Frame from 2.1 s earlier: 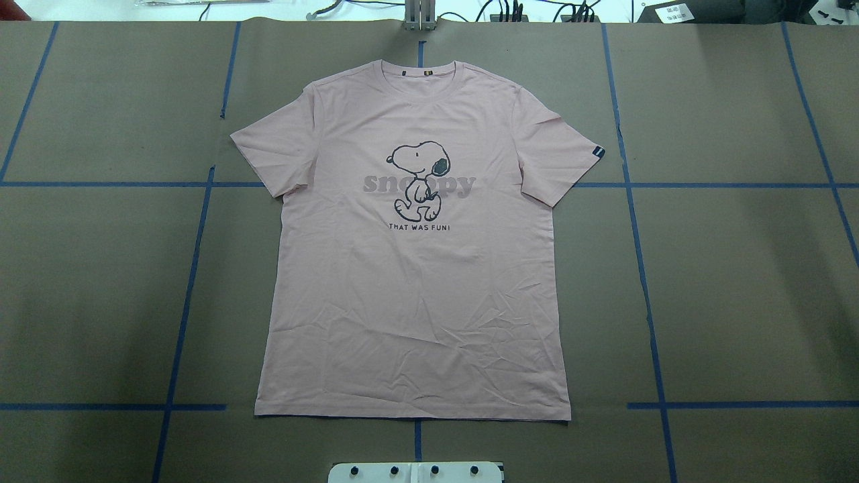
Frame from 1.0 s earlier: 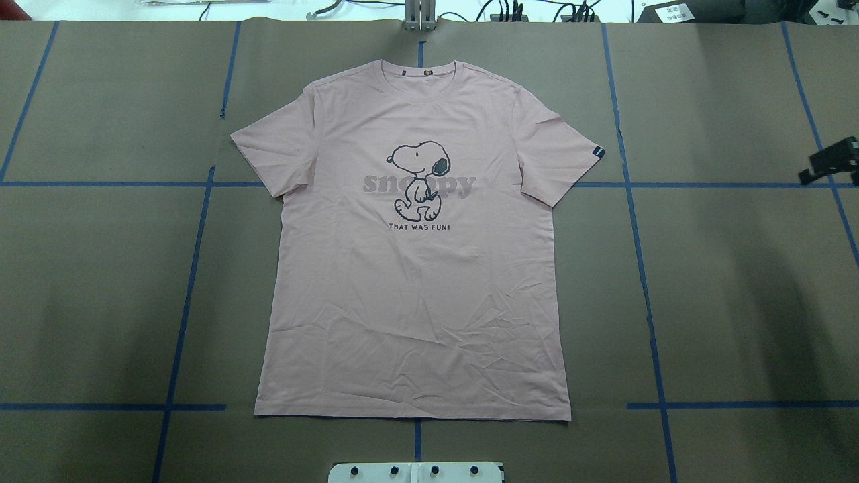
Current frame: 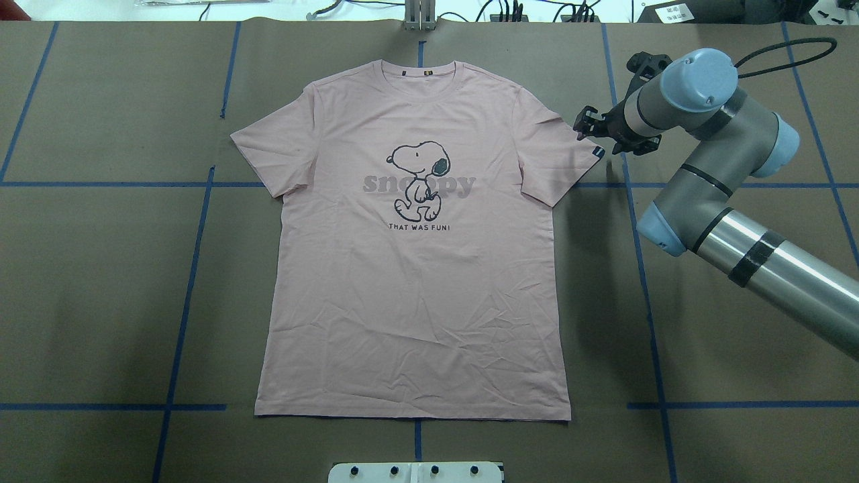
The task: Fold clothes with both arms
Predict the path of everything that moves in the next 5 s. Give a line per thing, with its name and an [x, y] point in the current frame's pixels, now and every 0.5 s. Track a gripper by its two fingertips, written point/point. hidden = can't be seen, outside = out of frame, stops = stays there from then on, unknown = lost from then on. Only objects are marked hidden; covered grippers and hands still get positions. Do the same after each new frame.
robot's left gripper: outside outside outside outside outside outside outside [129, 136]/[172, 134] [199, 140]/[239, 139] [220, 144]/[251, 145] [231, 142]/[252, 143]
robot's right gripper: [580, 137]/[612, 150] [584, 142]/[612, 153] [591, 146]/[605, 152] [575, 144]/[576, 145] [512, 134]/[513, 134] [493, 120]/[497, 123] [472, 99]/[503, 113] [516, 100]/[557, 123] [555, 106]/[596, 130] stops

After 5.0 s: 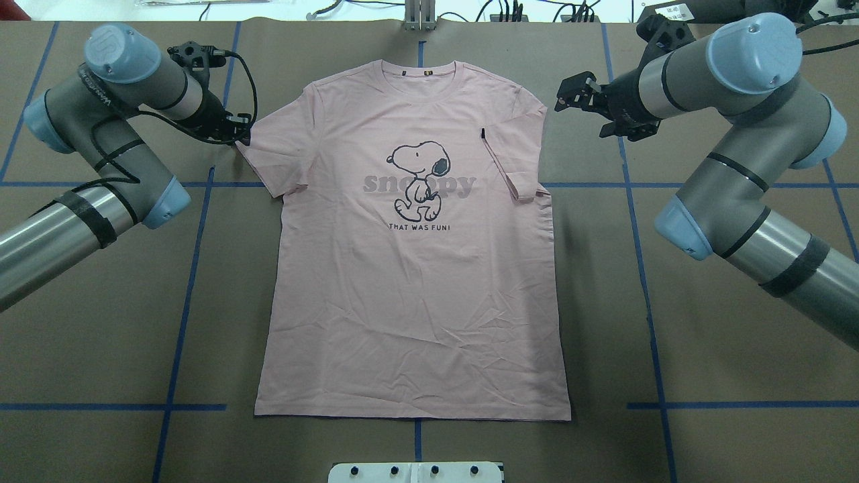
robot's left gripper: [229, 142]/[253, 143] [266, 126]/[266, 126] [327, 132]/[328, 132] [342, 122]/[347, 122] [309, 139]/[346, 132] [283, 157]/[320, 150] [282, 158]/[320, 151] [282, 158]/[319, 150] [281, 159]/[319, 151] [291, 193]/[331, 182] [250, 334]/[294, 320]
robot's right gripper: [558, 107]/[599, 131] [558, 108]/[599, 132] [563, 113]/[604, 135] [563, 116]/[604, 138] [535, 152]/[575, 176] [528, 308]/[569, 336] [538, 382]/[579, 409] [543, 397]/[575, 417] [555, 405]/[559, 408] stops

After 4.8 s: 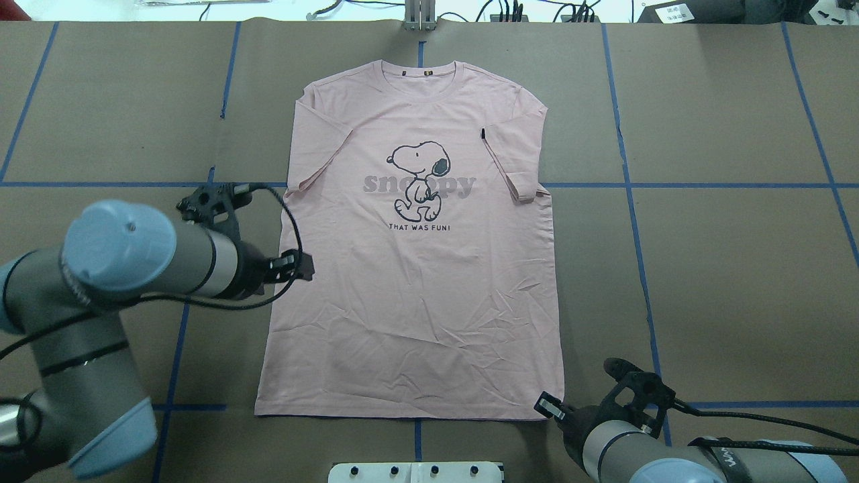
pink Snoopy t-shirt: [416, 246] [416, 246] [416, 246] [416, 246] [416, 246] [417, 247] [423, 259] [428, 247] [424, 199] [422, 179] [422, 174]
robot's left gripper: [267, 288]/[310, 275] [242, 383]/[286, 367] [244, 409]/[284, 393] [244, 412]/[282, 398] [252, 411]/[278, 401] [272, 408]/[273, 407] [278, 424]/[279, 424] [278, 361]/[279, 361] [275, 189]/[276, 189] [272, 111]/[273, 111] [292, 99]/[293, 98]
robot's right gripper: [553, 405]/[554, 406] [554, 406]/[554, 406] [553, 406]/[554, 406] [554, 406]/[554, 407] [554, 406]/[554, 407] [554, 406]/[555, 406] [588, 413]/[589, 413] [588, 341]/[589, 341] [573, 188]/[574, 189] [561, 120]/[562, 120] [548, 111]/[549, 111]

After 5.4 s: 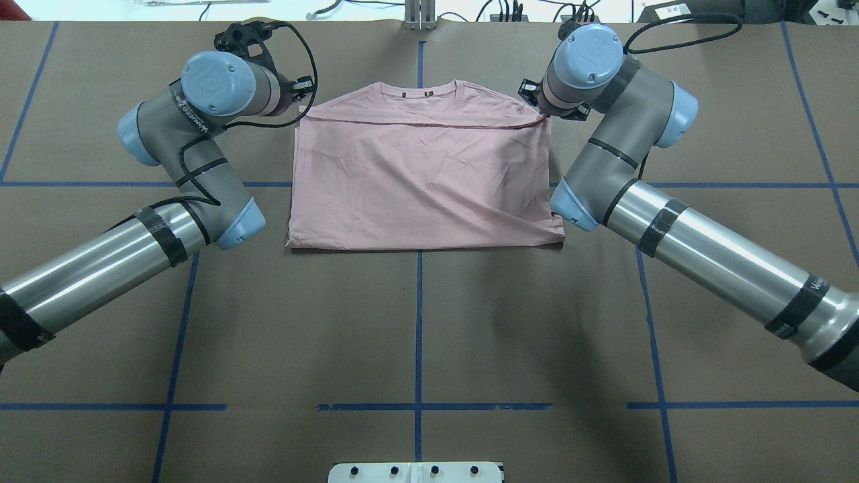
pink Snoopy t-shirt: [423, 170] [423, 170] [423, 170] [423, 170] [423, 170] [423, 171] [427, 175] [480, 261] [520, 328] [520, 333] [521, 335]
robot's left gripper: [293, 100]/[297, 98] [281, 103]/[294, 99] [272, 120]/[289, 113] [272, 122]/[289, 115] [272, 123]/[289, 115] [272, 122]/[290, 115] [269, 123]/[286, 116] [271, 121]/[288, 114] [280, 126]/[297, 118] [307, 222]/[328, 206] [326, 324]/[356, 307]
robot's right gripper: [544, 111]/[546, 112] [529, 106]/[547, 114] [540, 181]/[567, 196] [547, 225]/[575, 241] [546, 229]/[572, 244] [556, 234]/[561, 238] [563, 244]/[564, 244] [597, 366]/[598, 366] outside [583, 321]/[621, 348] [593, 205]/[634, 236]

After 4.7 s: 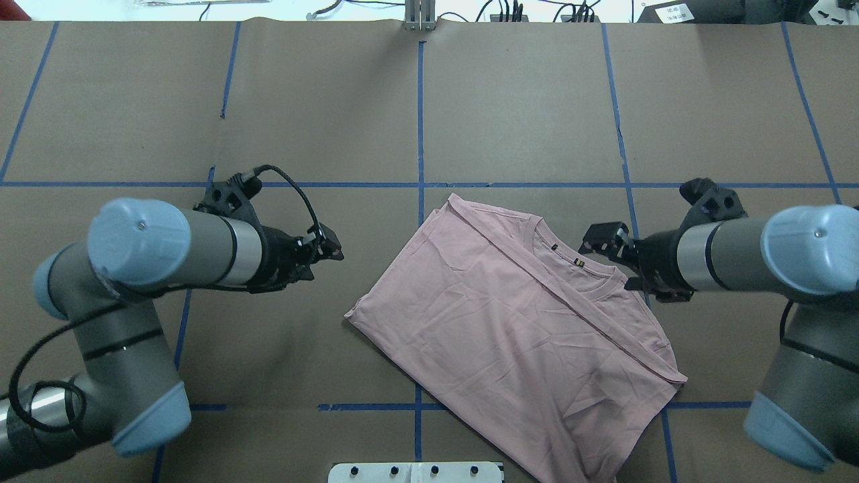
pink Snoopy t-shirt: [521, 335] [521, 335] [521, 335] [521, 335] [521, 334] [489, 323] [439, 278] [382, 210] stops
robot's left gripper: [314, 270]/[341, 253] [334, 333]/[364, 317] [339, 326]/[367, 312] [349, 322]/[373, 310] [356, 312]/[356, 312] [330, 264]/[331, 264] [321, 162]/[321, 162] [307, 73]/[307, 73] [295, 76]/[309, 70] [286, 88]/[300, 82] [284, 89]/[300, 83]
robot's right gripper: [582, 253]/[624, 286] [596, 199]/[637, 229] [597, 197]/[638, 227] [597, 198]/[638, 229] [597, 200]/[638, 230] [595, 200]/[636, 230] [594, 201]/[635, 230] [586, 200]/[628, 229] [519, 236]/[560, 265] [449, 295]/[483, 321] [439, 301]/[470, 324]

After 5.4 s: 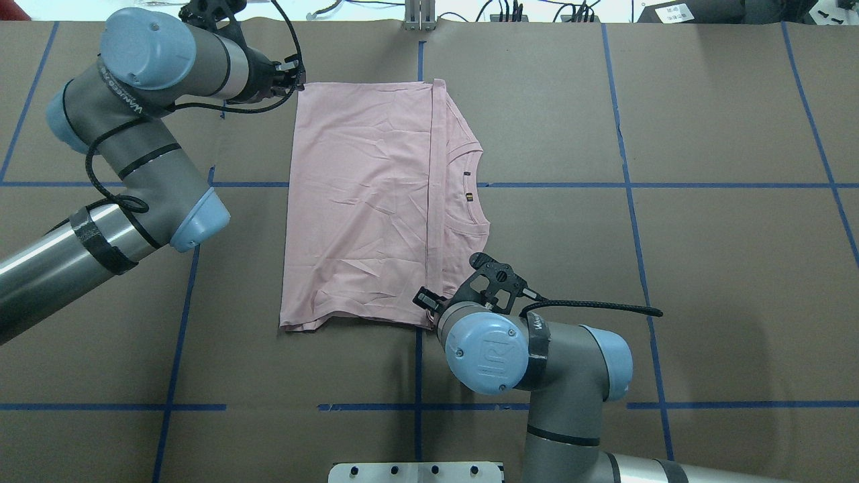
robot's left gripper: [285, 92]/[301, 85] [285, 93]/[301, 86] [285, 93]/[302, 86] [285, 92]/[301, 86] [281, 95]/[297, 88] [263, 158]/[282, 149] [276, 278]/[304, 264] [280, 303]/[308, 288] [280, 315]/[308, 301] [284, 333]/[312, 319] [287, 335]/[312, 322]
robot's right gripper: [433, 300]/[464, 321] [423, 298]/[454, 317] [429, 301]/[451, 315] [440, 306]/[443, 308] stops

